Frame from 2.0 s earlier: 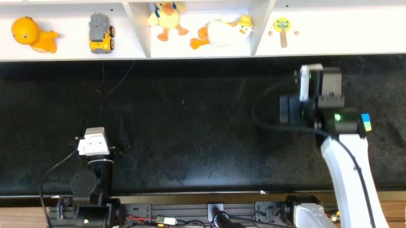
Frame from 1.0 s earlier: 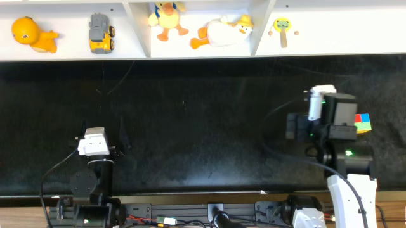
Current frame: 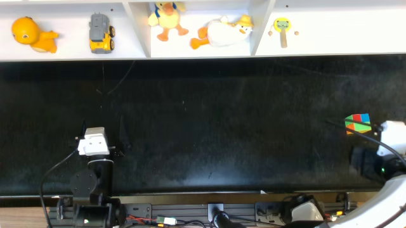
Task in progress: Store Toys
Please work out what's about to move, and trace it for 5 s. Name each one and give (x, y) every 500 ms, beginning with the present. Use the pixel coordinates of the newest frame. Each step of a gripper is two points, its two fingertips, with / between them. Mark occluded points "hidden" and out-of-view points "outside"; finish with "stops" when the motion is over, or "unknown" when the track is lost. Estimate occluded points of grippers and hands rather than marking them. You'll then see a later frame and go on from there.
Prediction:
multicolored puzzle cube: (358, 124) (358, 124) (358, 124) (358, 124) (358, 124) (358, 124) (357, 124) (357, 120) (364, 101) (371, 82) (371, 61)
robot's right gripper: (349, 154)/(386, 155) (370, 168)/outside (363, 141)/(397, 137) (350, 124)/(380, 121) (347, 124)/(376, 122) (345, 128)/(375, 126) (343, 129)/(373, 128) (351, 127)/(366, 127) (349, 118)/(364, 117) (355, 97)/(372, 95) (369, 63)/(388, 59)

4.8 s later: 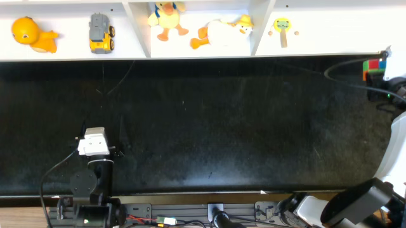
multicolored puzzle cube: (375, 70) (366, 47) (359, 34) (356, 34) stops
robot's right gripper: (368, 79)/(387, 76) (357, 49)/(375, 44) (351, 40)/(368, 36) (349, 39)/(367, 35) (340, 41)/(373, 33) (335, 45)/(369, 37) (320, 79)/(354, 73) (281, 87)/(316, 76) (272, 108)/(306, 104) (270, 117)/(302, 113) (272, 117)/(305, 113)

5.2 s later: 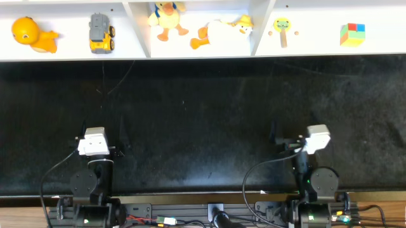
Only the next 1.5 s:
robot's right gripper: (275, 115)/(310, 111) (287, 113)/(322, 113) (279, 115)/(314, 112) (279, 115)/(314, 112)

